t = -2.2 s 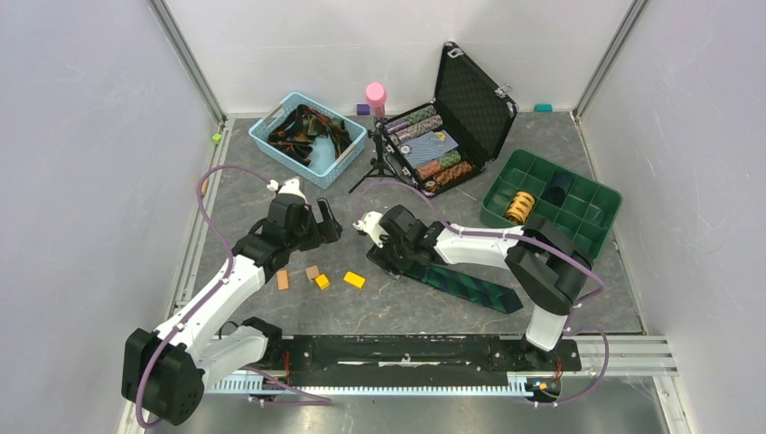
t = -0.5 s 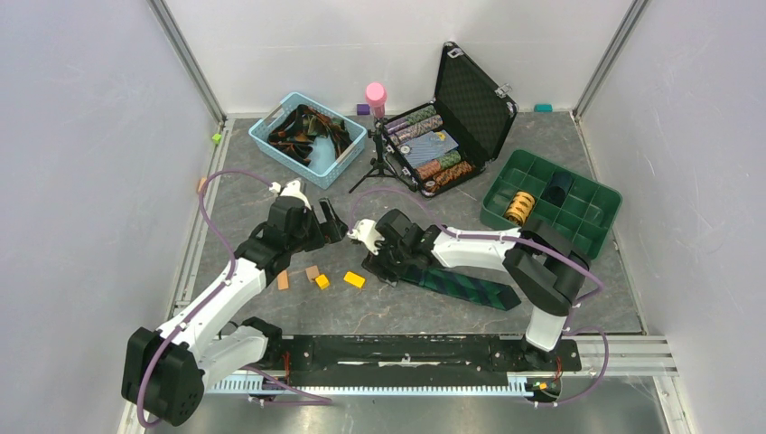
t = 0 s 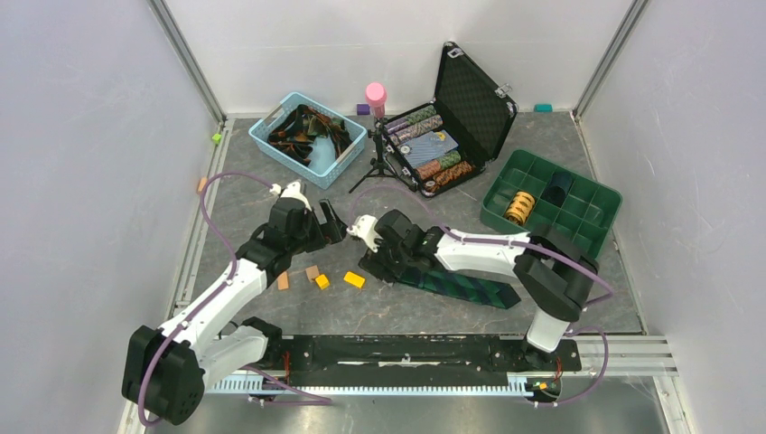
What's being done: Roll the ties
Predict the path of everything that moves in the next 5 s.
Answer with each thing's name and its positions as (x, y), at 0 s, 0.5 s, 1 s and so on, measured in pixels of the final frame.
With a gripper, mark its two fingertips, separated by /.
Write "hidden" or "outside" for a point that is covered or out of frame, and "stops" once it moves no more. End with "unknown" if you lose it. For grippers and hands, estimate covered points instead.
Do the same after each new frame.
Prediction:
green and navy striped tie: (448, 283) (448, 283) (448, 283) (448, 283) (448, 283) (448, 283) (448, 283) (448, 283) (444, 283) (435, 283) (425, 282)
robot's left gripper: (319, 237)/(346, 228) (341, 248)/(362, 242) (362, 253)/(379, 251) (367, 262)/(384, 260) (371, 264)/(389, 263) (379, 265)/(395, 264) (387, 264)/(400, 263) (389, 266)/(397, 266) (387, 263)/(398, 264) (375, 257)/(389, 261) (367, 252)/(380, 259)
robot's right gripper: (378, 276)/(391, 251) (395, 237)/(411, 230) (395, 258)/(401, 257) (398, 266)/(402, 266) (401, 268)/(405, 267) (404, 269)/(408, 269) (406, 270)/(409, 270) (409, 268)/(413, 267) (430, 256)/(434, 255) (443, 255)/(448, 254) (451, 252)/(456, 252)

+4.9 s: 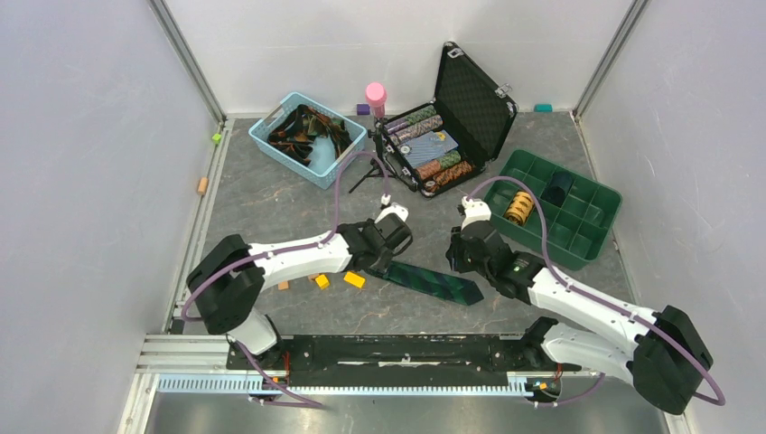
robot's left gripper: (367, 253)/(380, 259) (370, 251)/(383, 261) (376, 254)/(391, 268) (383, 258)/(398, 273) (387, 258)/(403, 275) (394, 264)/(410, 281) (398, 267)/(414, 284) (400, 269)/(418, 285) (399, 263)/(420, 279) (384, 245)/(413, 257) (360, 252)/(384, 254)
robot's right gripper: (448, 253)/(453, 252) (460, 240)/(466, 240) (474, 239)/(482, 239) (478, 240)/(487, 241) (479, 239)/(490, 240) (500, 232)/(512, 234) (504, 229)/(516, 232) (503, 229)/(515, 232) (497, 229)/(511, 232) (469, 237)/(479, 237) (412, 265)/(417, 265)

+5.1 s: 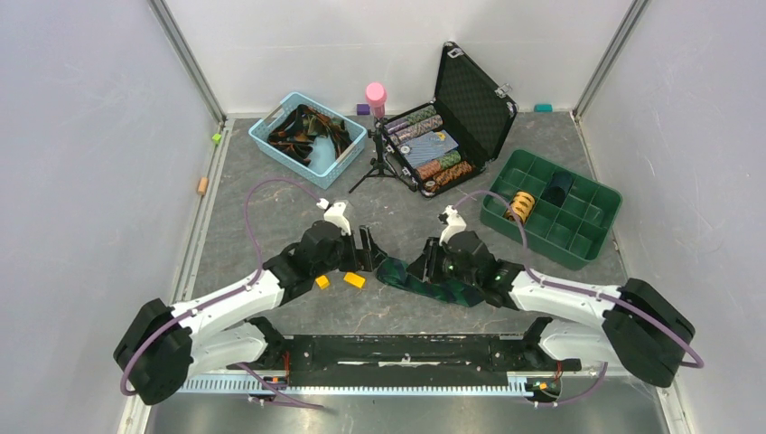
green and navy striped tie: (431, 283) (431, 283) (431, 283) (431, 283) (431, 283) (428, 282) (421, 279) (413, 279) (408, 278) stops
robot's left gripper: (362, 253)/(385, 254) (366, 258)/(389, 259) (371, 262)/(393, 263) (380, 268)/(399, 268) (388, 272)/(401, 272) (390, 271)/(400, 270) (376, 261)/(390, 264) (371, 257)/(384, 263) (374, 255)/(386, 264) (381, 259)/(391, 274) (385, 263)/(396, 280)
robot's right gripper: (408, 268)/(413, 267) (399, 271)/(402, 271) (404, 274)/(407, 274) (405, 275)/(408, 275) (405, 275)/(408, 275) (409, 274)/(412, 274) (436, 255)/(441, 255) (455, 244)/(461, 244) (476, 229)/(482, 230) (490, 224)/(498, 224) (492, 224)/(501, 225)

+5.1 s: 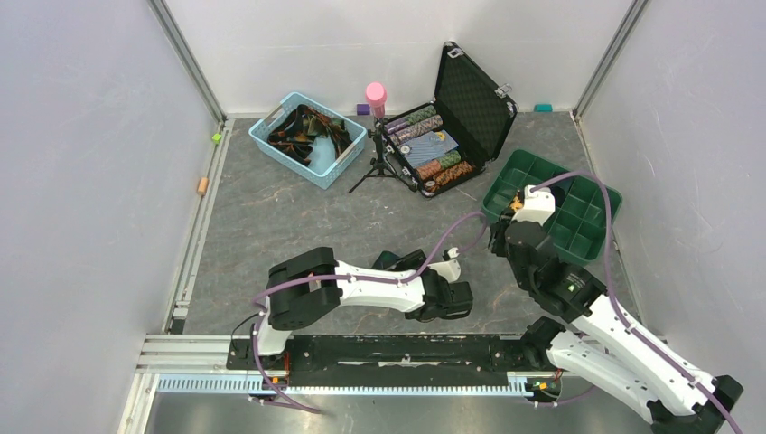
robot's left gripper: (385, 263)/(396, 280) (390, 267)/(402, 285) (395, 273)/(409, 290) (400, 275)/(416, 293) (402, 268)/(422, 283) (369, 234)/(391, 239) (370, 248)/(387, 249) (374, 257)/(391, 258) (378, 263)/(395, 264) (384, 266)/(399, 269) (385, 271)/(399, 272)
robot's right gripper: (492, 224)/(501, 225) (513, 216)/(522, 218) (514, 218)/(523, 219) (514, 218)/(523, 219) (510, 216)/(519, 217) (457, 234)/(461, 234) (404, 265)/(407, 265) (399, 267)/(402, 267) (402, 272)/(405, 272) stops

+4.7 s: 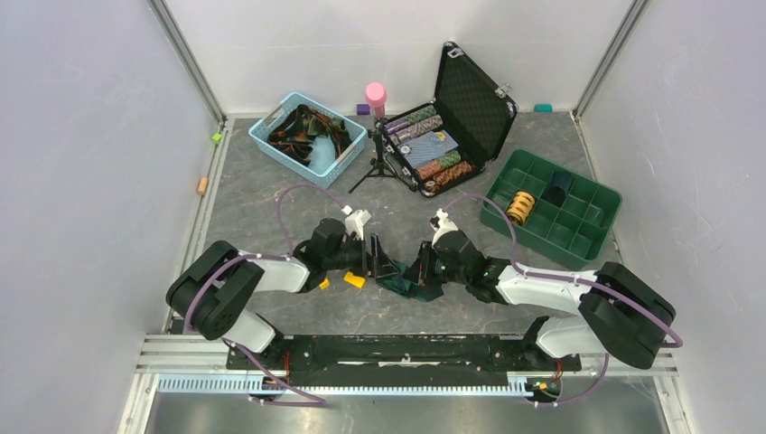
robot's right gripper: (405, 275)/(408, 275) (406, 275)/(408, 275) (406, 275)/(408, 275) (406, 275)/(408, 275) (406, 275)/(409, 275) (408, 276)/(412, 276) (421, 259)/(428, 258) (447, 247)/(455, 248) (462, 246)/(471, 247) (477, 244)/(485, 245) (482, 243)/(491, 245)

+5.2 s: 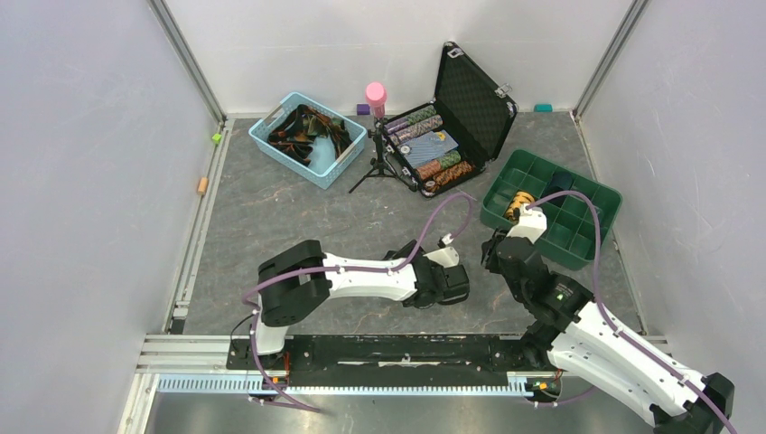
robot's left gripper: (386, 261)/(402, 280) (394, 265)/(411, 284) (396, 269)/(414, 288) (402, 269)/(423, 289) (395, 254)/(422, 272) (368, 252)/(395, 258) (378, 258)/(402, 263) (384, 269)/(404, 272) (389, 275)/(406, 276) stops
robot's right gripper: (484, 244)/(492, 245) (487, 245)/(496, 247) (487, 245)/(496, 247) (486, 245)/(496, 247) (476, 249)/(486, 250) (433, 270)/(444, 272) (416, 276)/(423, 278) (415, 281)/(421, 283) stops

